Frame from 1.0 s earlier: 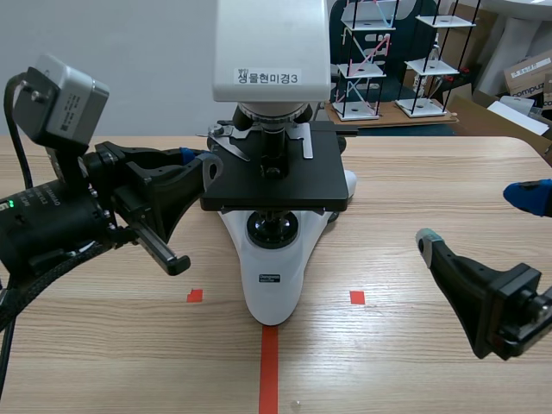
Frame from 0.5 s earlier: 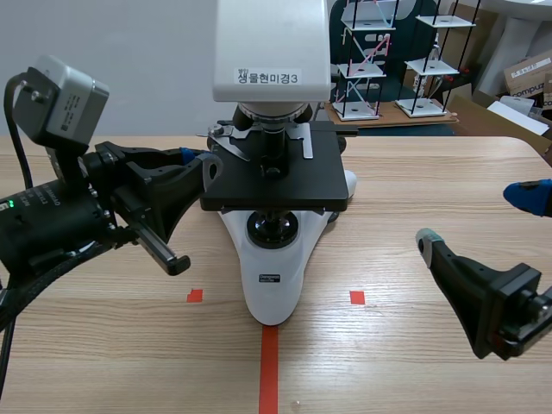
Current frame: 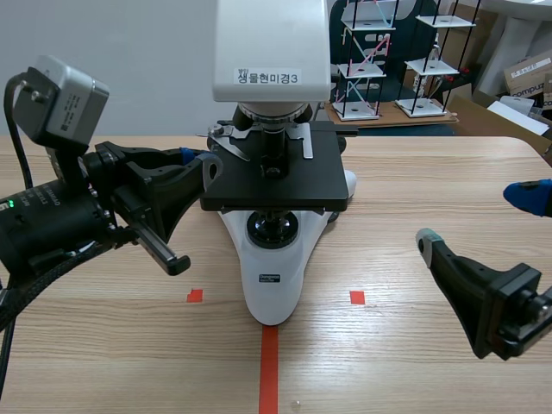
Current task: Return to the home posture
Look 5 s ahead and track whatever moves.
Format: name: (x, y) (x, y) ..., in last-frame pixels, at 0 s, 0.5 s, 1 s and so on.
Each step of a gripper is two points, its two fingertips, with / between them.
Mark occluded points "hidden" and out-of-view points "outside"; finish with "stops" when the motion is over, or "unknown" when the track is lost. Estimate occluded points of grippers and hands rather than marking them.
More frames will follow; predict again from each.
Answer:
robot's left gripper: (216, 162)/(216, 162) (162, 170)/(188, 184) (30, 227)/(93, 275) outside/(61, 270) outside/(56, 267) outside/(55, 277) stops

